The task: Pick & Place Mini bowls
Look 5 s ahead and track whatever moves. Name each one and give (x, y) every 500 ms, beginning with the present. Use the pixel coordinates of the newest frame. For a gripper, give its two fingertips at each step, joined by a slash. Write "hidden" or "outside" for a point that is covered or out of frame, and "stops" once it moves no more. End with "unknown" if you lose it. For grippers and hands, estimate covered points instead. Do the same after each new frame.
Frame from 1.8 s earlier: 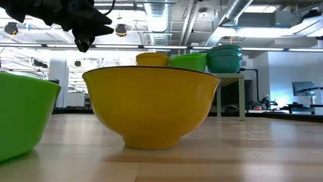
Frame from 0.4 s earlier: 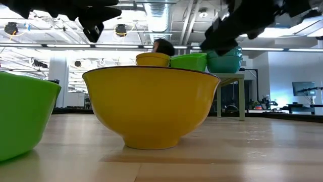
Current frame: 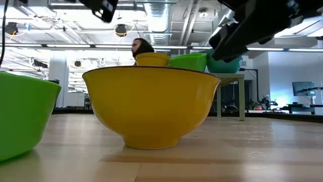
yellow bowl with dark rim: (151, 104) (151, 104) (151, 104) (148, 77) (146, 49) (146, 33) (149, 35) (150, 38) (150, 43) (150, 48) (149, 50)
lime green bowl: (15, 113) (15, 113) (15, 113) (12, 112) (9, 111) (7, 110) stops
robot's left gripper: outside (117, 28)/(99, 17) (119, 48)/(83, 31) (111, 95)/(83, 93) (117, 96)/(115, 96) outside (141, 21)/(141, 21) (144, 50)/(144, 50) (143, 52)/(143, 53) stops
robot's right gripper: (225, 48)/(213, 58) (227, 50)/(215, 60) (229, 55)/(218, 64) (230, 57)/(219, 65) stops

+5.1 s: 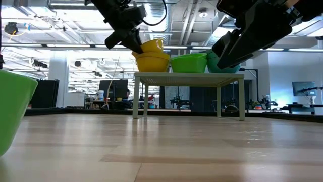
yellow bowl with dark rim: (149, 50) (153, 53) stops
lime green bowl: (5, 110) (5, 110) (5, 110) (5, 110) (5, 110) (5, 110) (7, 108) (80, 42) (123, 47) (129, 54) (141, 56)
robot's left gripper: (142, 53)/(142, 53) (144, 51)/(142, 53) (147, 45)/(145, 49) (151, 33)/(149, 37) (71, 47)/(53, 34) (28, 72)/(1, 49) (5, 124)/outside (99, 45)/(99, 45) (134, 66)/(134, 66) (135, 69)/(135, 69) (137, 69)/(137, 66)
robot's right gripper: (230, 58)/(219, 66) (230, 58)/(219, 66) (230, 58)/(220, 66) (231, 58)/(220, 66) (229, 56)/(219, 64) (221, 43)/(211, 54) (219, 40)/(209, 51) outside (165, 5)/(156, 9) (159, 48)/(150, 49) (158, 50)/(156, 50)

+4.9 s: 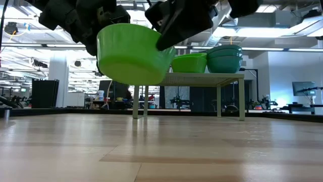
lime green bowl: (135, 54) (165, 67) (181, 24) (186, 33) (189, 42) (189, 50) (188, 52) (188, 52) (188, 53) (188, 57) (188, 60)
robot's left gripper: (137, 69)/(137, 66) (140, 62)/(141, 58) (134, 45)/(134, 40) (133, 49)/(133, 44) (126, 61)/(125, 57) (127, 59)/(127, 55) (128, 58)/(127, 54) (128, 58)/(127, 54) (128, 58)/(127, 54) (128, 58)/(127, 54) (123, 8)/(121, 3)
robot's right gripper: (157, 51)/(156, 51) (174, 57)/(173, 57) (182, 22)/(182, 22) (184, 22)/(184, 22) (184, 41)/(184, 41) (184, 48)/(185, 48) (185, 49)/(185, 49) (184, 48)/(184, 48) (184, 48)/(184, 48) (181, 46)/(181, 44) outside

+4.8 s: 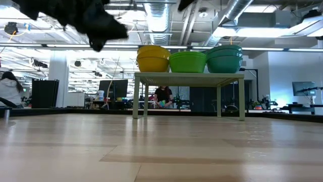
robot's left gripper: (128, 41)/(127, 36) outside (92, 21)/(90, 17) (79, 1)/outside (79, 17)/(76, 13) (76, 20)/(72, 15) stops
robot's right gripper: (180, 14)/(179, 15) outside (236, 5)/(231, 12) (254, 7)/(247, 13) (255, 27)/(250, 31) (256, 33)/(252, 37) (262, 29)/(255, 33) stops

